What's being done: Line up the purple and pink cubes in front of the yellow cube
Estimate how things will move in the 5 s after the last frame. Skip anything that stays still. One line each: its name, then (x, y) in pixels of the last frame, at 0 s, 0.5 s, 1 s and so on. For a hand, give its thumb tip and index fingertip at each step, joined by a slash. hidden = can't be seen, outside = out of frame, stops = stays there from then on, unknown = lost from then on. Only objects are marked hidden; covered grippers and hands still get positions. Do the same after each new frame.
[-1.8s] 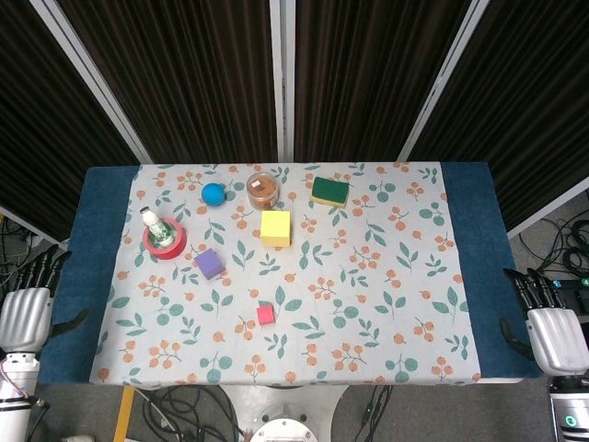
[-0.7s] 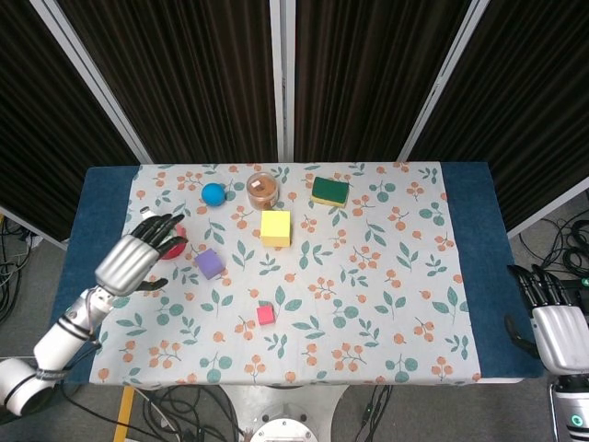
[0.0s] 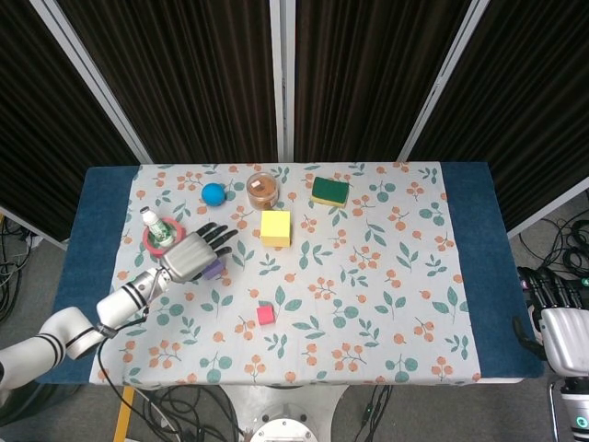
purple cube: (210, 264) (210, 264) (237, 269) (261, 269) (276, 261) (281, 257) (282, 257) (282, 257) hidden hidden hidden
left robot hand: (206, 276)/(231, 250) (200, 275)/(221, 251) (230, 280)/(251, 262) (257, 279)/(279, 265) (272, 271)/(297, 259) (274, 266)/(302, 253) (276, 267)/(307, 250) (284, 272)/(321, 249) (295, 273)/(337, 246) (288, 266)/(330, 239) (282, 263)/(322, 236)
right robot hand: (514, 318)/(518, 268) (515, 317)/(519, 268) (518, 318)/(522, 269) (522, 320)/(527, 269) (528, 319)/(533, 268) (530, 319)/(537, 269) (531, 320)/(538, 270) stops

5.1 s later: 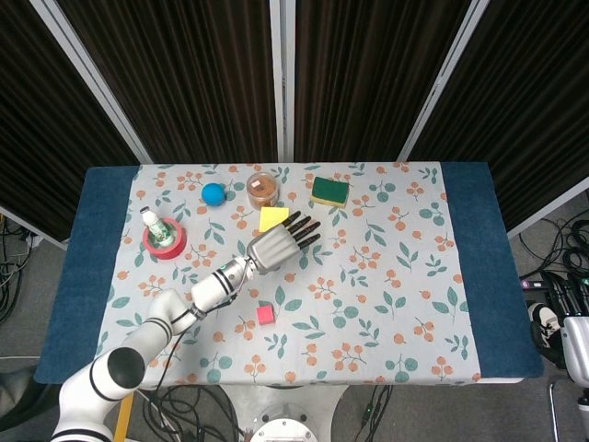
left robot hand: (281, 262)/(320, 236) (275, 293)/(308, 275) (263, 317)/(291, 303) (258, 320)/(282, 309) (261, 315)/(283, 306) (270, 289)/(291, 280) (273, 280)/(296, 272) (275, 276)/(300, 268) (274, 275)/(299, 265) (279, 279)/(314, 259) (285, 277)/(324, 255)

